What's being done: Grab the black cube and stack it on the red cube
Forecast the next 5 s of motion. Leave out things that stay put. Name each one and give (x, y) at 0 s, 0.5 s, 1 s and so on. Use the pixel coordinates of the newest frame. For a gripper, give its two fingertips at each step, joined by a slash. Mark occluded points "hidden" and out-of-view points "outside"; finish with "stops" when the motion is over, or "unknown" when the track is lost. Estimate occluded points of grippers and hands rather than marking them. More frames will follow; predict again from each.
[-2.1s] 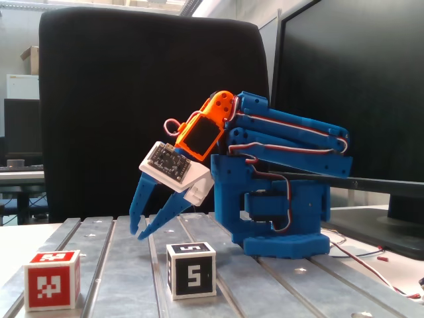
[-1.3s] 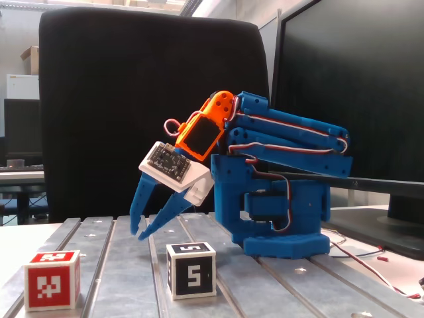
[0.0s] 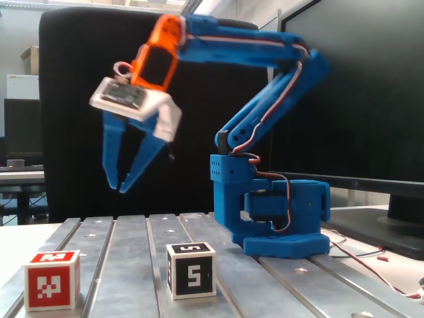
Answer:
gripper: (114, 188)/(113, 187) (118, 193)/(116, 192) (168, 217)/(166, 217) (204, 228)/(202, 228) (209, 232)/(195, 232) (208, 234)/(178, 235) (208, 234)/(166, 236) (208, 234)/(165, 236) (213, 236)/(162, 239) (213, 250)/(167, 253) (220, 271)/(174, 275)

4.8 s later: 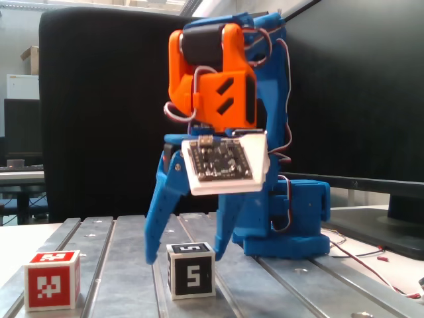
black cube: (191, 270) (191, 270) (192, 270) (192, 270) (195, 270) (197, 270) (196, 269) (188, 254) (149, 216) (95, 205) (64, 211)
gripper: (214, 264)/(168, 267) (222, 279)/(177, 284) (222, 283)/(178, 288) (220, 282)/(176, 286) (220, 282)/(184, 286) (220, 282)/(186, 285) (217, 281)/(186, 284) (212, 270)/(180, 273) (165, 215)/(132, 215) (107, 212)/(71, 213) (75, 227)/(37, 228)

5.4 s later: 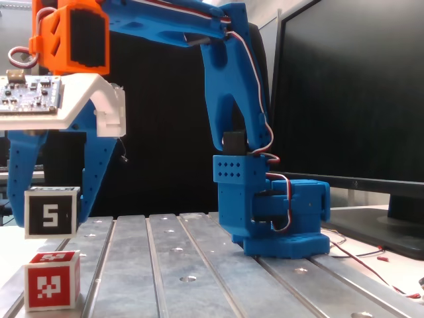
black cube: (52, 213) (48, 212) (48, 225) (49, 227) (50, 230) (52, 235) stops
gripper: (70, 226)/(32, 226) (65, 226)/(27, 226) (65, 238)/(28, 240) (65, 238)/(27, 240) (70, 246)/(32, 248) (73, 247)/(34, 250) (74, 247)/(17, 251) (75, 223)/(18, 226) (70, 198)/(13, 199) (46, 189)/(38, 190) (66, 175)/(64, 174)

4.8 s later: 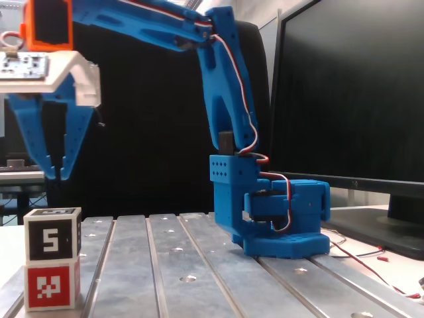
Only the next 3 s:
gripper: (56, 177)/(53, 177) (85, 187)/(82, 186) (111, 204)/(109, 203) (116, 206)/(115, 204) (121, 211)/(120, 210) (130, 230)/(129, 229) (140, 238)/(139, 237)

